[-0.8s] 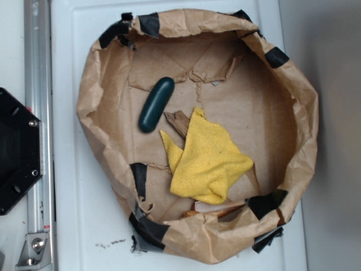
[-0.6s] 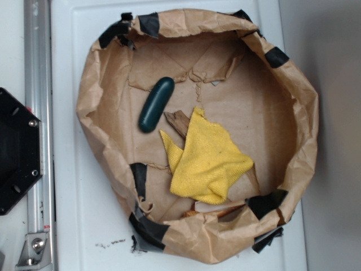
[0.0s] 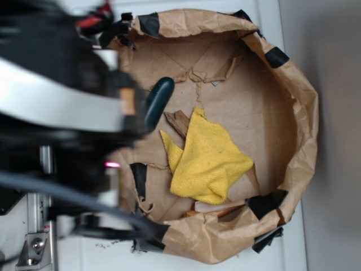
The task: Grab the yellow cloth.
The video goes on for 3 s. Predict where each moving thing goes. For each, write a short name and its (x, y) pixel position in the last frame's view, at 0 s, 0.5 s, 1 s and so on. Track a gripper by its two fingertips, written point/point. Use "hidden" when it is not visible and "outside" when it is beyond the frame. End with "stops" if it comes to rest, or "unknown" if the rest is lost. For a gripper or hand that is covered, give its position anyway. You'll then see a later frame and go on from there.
yellow cloth: (206, 160) (206, 160) (206, 160) (206, 160) (217, 162) (222, 157) (210, 154)
black robot gripper: (109, 61)/(112, 183) (210, 93)/(205, 167) (210, 106)/(199, 170) (211, 119)/(193, 173) (224, 138)/(214, 176) (227, 144)/(223, 161) (212, 142)/(210, 155)

